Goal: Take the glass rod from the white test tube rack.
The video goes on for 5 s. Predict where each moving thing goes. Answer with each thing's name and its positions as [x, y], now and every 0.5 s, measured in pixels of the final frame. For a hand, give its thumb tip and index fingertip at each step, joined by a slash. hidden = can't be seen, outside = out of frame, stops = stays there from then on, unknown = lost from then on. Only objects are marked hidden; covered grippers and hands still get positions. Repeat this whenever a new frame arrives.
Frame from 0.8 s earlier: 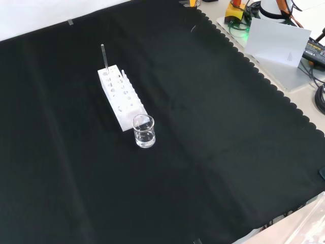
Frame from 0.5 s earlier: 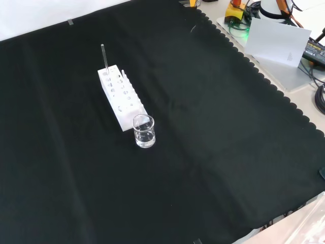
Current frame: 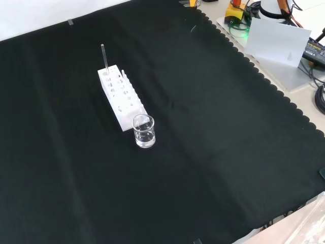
white and black robot hand: outside outside outside outside outside outside [125, 3]/[159, 11] [119, 12]/[153, 19] [109, 22]/[142, 28] [97, 29]/[130, 34] [86, 36]/[118, 40]

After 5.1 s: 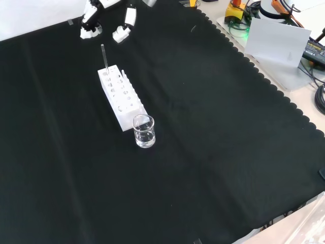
glass rod: [107, 67] [107, 67] [107, 67] [107, 67] [107, 67] [107, 67] [107, 67] [107, 64] [108, 60] [108, 55] [111, 44]
white and black robot hand: [84, 37]/[116, 40] [81, 36]/[112, 38] [81, 40]/[111, 42] [82, 44]/[110, 45] [85, 47]/[110, 48] [92, 51]/[112, 51] [97, 53]/[112, 53] [100, 49]/[112, 50] [103, 43]/[113, 43] [105, 36]/[113, 37] [110, 22]/[118, 23]

